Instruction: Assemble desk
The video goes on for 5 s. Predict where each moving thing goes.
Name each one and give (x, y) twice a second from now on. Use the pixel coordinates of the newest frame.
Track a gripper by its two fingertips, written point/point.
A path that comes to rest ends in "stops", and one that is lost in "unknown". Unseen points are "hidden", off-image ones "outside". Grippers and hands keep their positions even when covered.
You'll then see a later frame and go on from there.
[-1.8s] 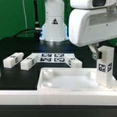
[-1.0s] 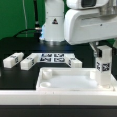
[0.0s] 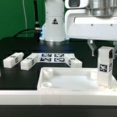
gripper: (99, 56)/(110, 57) (99, 55)/(111, 57) (96, 52)/outside (95, 55)/outside (97, 58)/(116, 53) (99, 59)/(110, 55) (100, 58)/(109, 56) (99, 57)/(111, 57) (100, 57)/(111, 58) (101, 57)/(111, 59) (98, 55)/(116, 59)

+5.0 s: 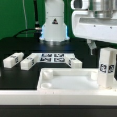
gripper: (98, 55)/(116, 59) (97, 55)/outside (97, 57)/outside (100, 59)/outside (104, 60)/(115, 57) (105, 59)/(114, 57) (102, 60)/(114, 59) (101, 60)/(113, 60) (100, 59)/(111, 60) (101, 58)/(110, 60) (100, 57)/(113, 61)

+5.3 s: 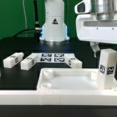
gripper: (100, 57)/outside (98, 59)/outside (96, 61)/outside (99, 62)/(116, 58) (103, 61)/(113, 59) (101, 60)/(112, 59) (100, 59)/(111, 60) (102, 59)/(111, 60) (99, 58)/(114, 61) (96, 58)/outside (95, 59)/outside

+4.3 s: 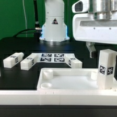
gripper: (96, 58)/outside (96, 59)/outside (96, 61)/outside (97, 62)/outside (103, 61)/(112, 60) (101, 61)/(112, 60) (100, 60)/(112, 61) (101, 60)/(110, 61) (96, 59)/(115, 61) (94, 60)/outside (95, 61)/outside

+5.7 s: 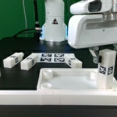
white desk leg: (106, 69) (105, 69) (103, 69) (99, 69) stops
white desk top: (77, 81) (76, 81) (74, 80) (71, 80) stops
gripper: (98, 62)/(114, 59) (101, 61)/(111, 60) (98, 61)/(109, 61) (94, 60)/(106, 61) (90, 59)/(114, 62) (89, 50)/(113, 51) (89, 51)/(113, 52) (86, 53)/(108, 52) (83, 54)/(103, 53) (80, 55)/(98, 53) (76, 55)/(93, 52)

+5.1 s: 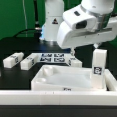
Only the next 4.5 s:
white desk leg: (99, 69) (99, 69) (99, 69) (99, 69) (99, 69) (99, 69) (94, 69) (93, 69) stops
white desk top: (71, 80) (71, 80) (71, 80) (71, 80) (71, 80) (71, 80) (67, 79) stops
white desk leg: (73, 61) (73, 61) (73, 61) (73, 61) (73, 61) (73, 61) hidden hidden hidden (69, 47)
gripper: (75, 54)/(92, 51) (75, 55)/(91, 51) (73, 58)/(87, 53) (72, 59)/(86, 55) (69, 62)/(83, 58) (69, 61)/(83, 58) (69, 63)/(83, 59) (69, 63)/(83, 60) (73, 62)/(79, 60) (70, 51)/(77, 50)

